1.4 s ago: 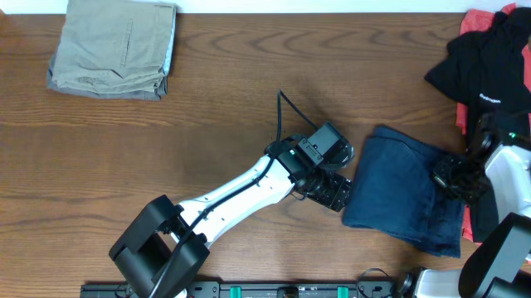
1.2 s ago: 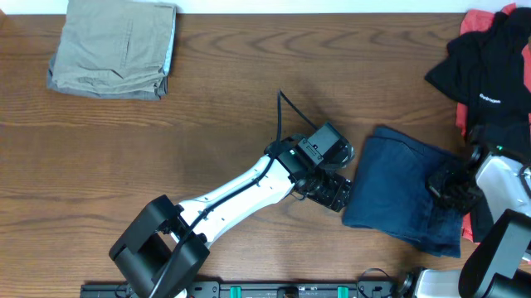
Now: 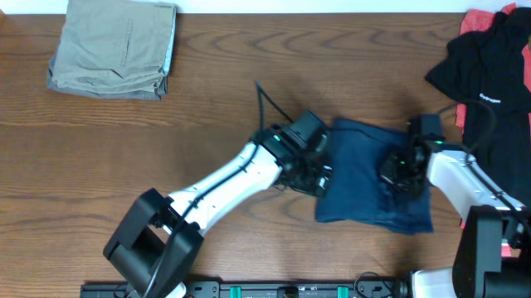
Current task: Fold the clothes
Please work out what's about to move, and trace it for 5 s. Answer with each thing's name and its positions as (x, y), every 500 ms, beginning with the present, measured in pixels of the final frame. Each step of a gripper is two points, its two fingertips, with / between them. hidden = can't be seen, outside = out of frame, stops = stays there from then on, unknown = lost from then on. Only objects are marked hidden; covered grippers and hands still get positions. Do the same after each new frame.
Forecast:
folded navy blue shorts: (374, 175) (359, 175) (343, 176) (328, 176) (334, 179) (338, 181) (339, 181) (337, 183) (329, 189) (324, 191) (324, 191)
robot's left gripper: (289, 180)/(324, 188) (242, 166)/(277, 162) (278, 166)/(283, 166) (286, 177)/(287, 177) (285, 181)/(286, 181) (288, 182)/(289, 182) (315, 219)/(316, 219) (312, 225)/(313, 225) (287, 231)/(288, 231) (295, 171)/(296, 171) (294, 164)/(295, 165)
robot's right gripper: (384, 179)/(384, 179) (348, 177)/(348, 177) (351, 161)/(372, 165) (334, 198)/(334, 198) (358, 220)/(358, 220) (364, 191)/(364, 191) (336, 196)/(336, 196) (339, 209)/(339, 209) (373, 204)/(373, 204) (366, 163)/(366, 163) (354, 181)/(354, 181)

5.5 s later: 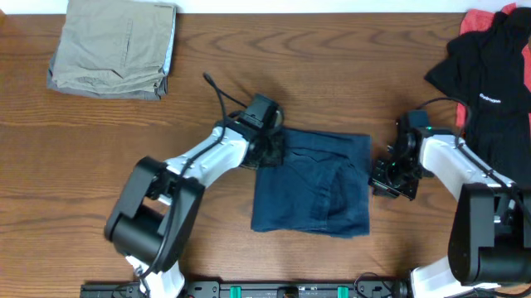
folded navy blue shorts: (313, 181) (309, 180) (311, 179) (313, 178) (314, 178) (314, 178) (314, 178) (314, 178) (314, 178) (314, 178) (329, 174)
robot's left gripper: (274, 157)/(275, 157) (249, 143)/(280, 143) (215, 152)/(254, 151) (213, 157)/(252, 156) (212, 157)/(252, 156) (213, 157)/(252, 156) (211, 164)/(250, 163) (232, 167)/(267, 166) (241, 179)/(274, 178) (258, 190)/(287, 188) (282, 180)/(285, 179)
robot's right gripper: (376, 193)/(376, 193) (351, 153)/(351, 153) (341, 163)/(341, 163) (358, 169)/(358, 169) (353, 141)/(353, 142) (346, 163)/(346, 163) (362, 166)/(362, 166) (389, 119)/(428, 134) (394, 119)/(433, 135) stops

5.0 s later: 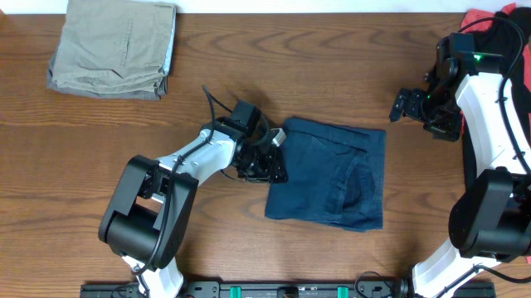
folded navy blue shorts: (329, 174) (287, 138) (236, 92) (191, 51) (176, 43) (161, 35) (160, 27) (148, 29) (137, 32) (129, 34) (124, 36)
robot's left gripper: (282, 180)/(285, 179) (255, 163)/(256, 163) (199, 87)/(200, 87) (159, 45)/(160, 45) (136, 29)/(137, 29) (134, 22)/(135, 22) (141, 13)/(142, 13) (124, 15)/(125, 15) (102, 27)/(103, 27) (66, 42)/(97, 33) (74, 39)/(115, 30)

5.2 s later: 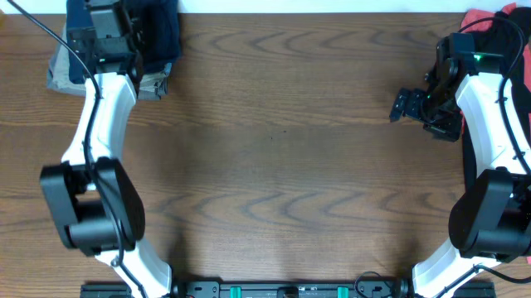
robot's left gripper: (83, 38)/(126, 31) (139, 96)/(182, 89) (149, 162)/(197, 159) (156, 216)/(202, 211) (165, 189)/(208, 186) (161, 179)/(203, 183) (154, 163)/(197, 168) stops

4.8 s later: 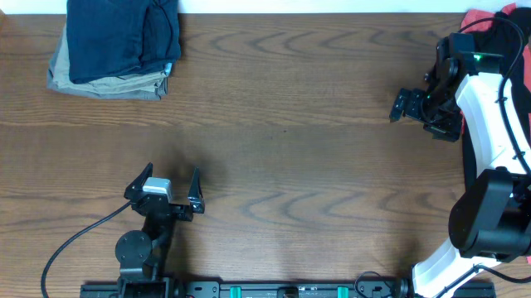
robot's right gripper: (394, 119)/(433, 135) (373, 113)/(415, 124) (351, 113)/(401, 112) (384, 136)/(432, 141) (398, 168)/(440, 174) (392, 161)/(432, 162) (387, 165)/(427, 166) stops

